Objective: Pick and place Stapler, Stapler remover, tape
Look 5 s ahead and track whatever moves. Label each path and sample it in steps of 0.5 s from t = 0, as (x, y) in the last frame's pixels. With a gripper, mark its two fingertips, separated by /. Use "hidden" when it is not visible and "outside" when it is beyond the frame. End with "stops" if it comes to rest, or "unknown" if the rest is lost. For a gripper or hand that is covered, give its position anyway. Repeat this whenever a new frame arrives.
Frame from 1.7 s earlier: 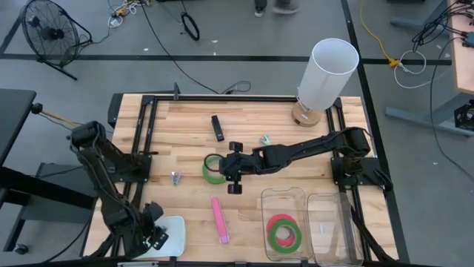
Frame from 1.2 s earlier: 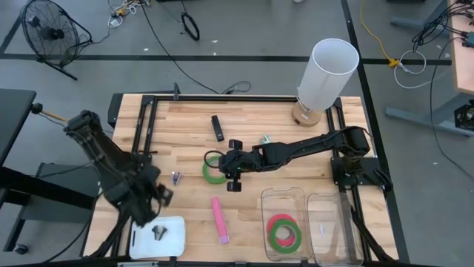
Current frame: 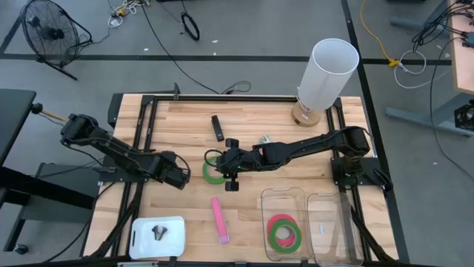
robot's left gripper: (172, 174)/(179, 176) (175, 174)/(178, 174) (177, 173)/(177, 173) (177, 168)/(177, 168) (171, 188)/(171, 188) (160, 226)/(160, 226) (155, 231)/(157, 232) (172, 209)/(175, 213) (192, 169)/(195, 177) (207, 164)/(208, 172) (212, 171)/(212, 179)
robot's right gripper: (216, 169)/(216, 163) (215, 169)/(216, 162) (215, 169)/(216, 162) (215, 169)/(215, 162) (217, 169)/(217, 162) (217, 168)/(218, 161) (217, 168)/(218, 161) (217, 168)/(218, 161) (220, 171)/(220, 165) (223, 177)/(223, 170) (232, 174)/(232, 168)

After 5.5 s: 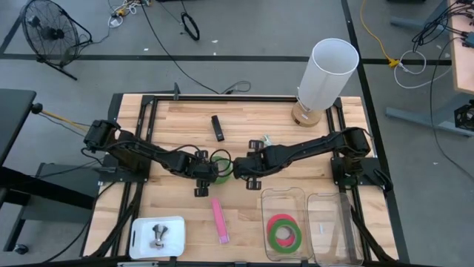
light green tape roll: (218, 170) (218, 170) (217, 170) (213, 168) (213, 159) (208, 135) (208, 128) (210, 126) (213, 127) (216, 127) (221, 128)
robot's left gripper: (212, 172)/(212, 180) (214, 177)/(214, 185) (212, 176)/(211, 184) (213, 177)/(213, 182) (215, 171)/(215, 175) (214, 144)/(215, 148) (216, 135)/(219, 139) (219, 135)/(221, 139) (224, 137)/(226, 141) (223, 136)/(226, 141) (216, 135)/(222, 144)
robot's right gripper: (248, 167)/(248, 160) (258, 161)/(259, 155) (257, 167)/(259, 161) (254, 167)/(256, 161) (252, 167)/(253, 161) (229, 153)/(231, 146) (222, 139)/(228, 128) (220, 136)/(226, 123) (221, 128)/(227, 118) (221, 129)/(223, 125) (227, 127)/(229, 123)

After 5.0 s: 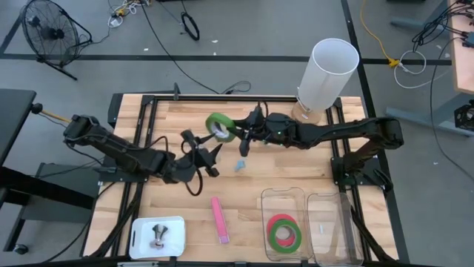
light green tape roll: (221, 128) (267, 137) (274, 176) (282, 214) (286, 238) stops
robot's left gripper: (216, 135)/(222, 144) (212, 148)/(218, 157) (216, 169)/(220, 180) (217, 176)/(220, 187) (218, 179)/(220, 190) (218, 179)/(220, 190) (218, 179)/(220, 190) (218, 179)/(220, 190) (218, 188)/(218, 199) (220, 196)/(217, 204) (222, 203)/(219, 211)
robot's right gripper: (227, 127)/(229, 123) (270, 136)/(272, 132) (291, 180)/(292, 176) (290, 226)/(291, 221) (286, 239)/(286, 235) (284, 239)/(285, 234) (285, 238)/(286, 234) (289, 227)/(291, 216) (270, 217)/(271, 209) (264, 217)/(263, 208) (264, 217)/(263, 207)

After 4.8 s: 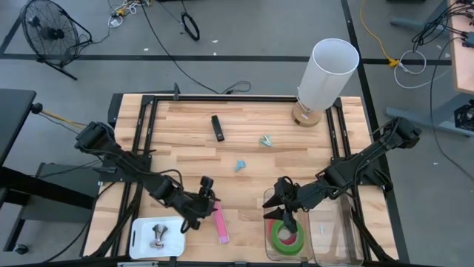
pink stapler: (220, 220) (220, 220) (220, 220) (220, 220) (220, 220) (220, 220) (220, 220) (223, 217) (228, 210) (234, 203) (239, 189)
robot's left gripper: (221, 201)/(219, 209) (215, 205)/(210, 210) (214, 203)/(207, 205) (223, 204)/(217, 208) (222, 210)/(217, 215) (221, 212)/(213, 219) (223, 215)/(212, 220) (225, 206)/(216, 210) (221, 208)/(215, 211) (226, 190)/(222, 195) (236, 172)/(234, 179)
robot's right gripper: (263, 217)/(263, 208) (264, 217)/(263, 207) (262, 212)/(262, 202) (263, 212)/(262, 202) (263, 212)/(262, 202) (263, 212)/(262, 202) (262, 212)/(262, 202) (262, 212)/(262, 202) (262, 213)/(261, 202) (261, 203)/(262, 192) (257, 181)/(260, 170)

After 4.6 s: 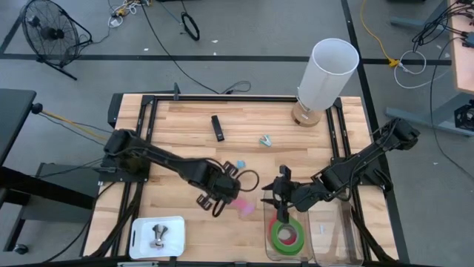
pink stapler: (235, 202) (239, 186) (244, 171) (245, 167) (244, 166) (262, 174) (284, 186) (307, 197) (326, 211) (332, 217) (326, 219)
robot's left gripper: (228, 186)/(224, 191) (235, 170)/(234, 177) (237, 161)/(236, 168) (238, 160)/(236, 167) (240, 161)/(238, 167) (241, 156)/(239, 168) (229, 148)/(228, 162) (223, 145)/(224, 159) (222, 149)/(225, 163) (225, 156)/(227, 170) (228, 164)/(230, 179)
robot's right gripper: (261, 200)/(262, 190) (256, 181)/(260, 170) (252, 179)/(255, 165) (252, 172)/(256, 159) (250, 169)/(253, 158) (251, 168)/(253, 161) (281, 171)/(284, 165) (310, 205)/(313, 199) (333, 222)/(336, 217) (335, 227)/(339, 223) (324, 223)/(330, 220)

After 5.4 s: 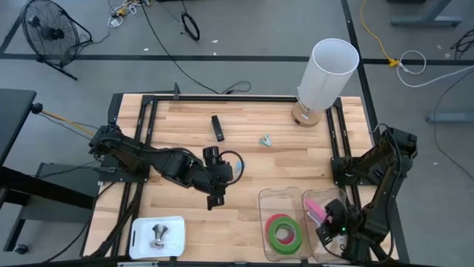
pink stapler: (321, 218) (321, 232) stops
robot's left gripper: (229, 167)/(231, 183) (229, 167)/(231, 183) (229, 167)/(231, 183) (229, 156)/(231, 170) (212, 125)/(221, 129) (216, 119)/(225, 117) (219, 131)/(228, 129) (223, 130)/(232, 129) (211, 132)/(220, 131) (216, 129)/(224, 126) (220, 126)/(228, 122)
robot's right gripper: (321, 225)/(326, 221) (319, 227)/(329, 220) (320, 213)/(325, 209) (299, 188)/(302, 183) (287, 185)/(290, 179) stops

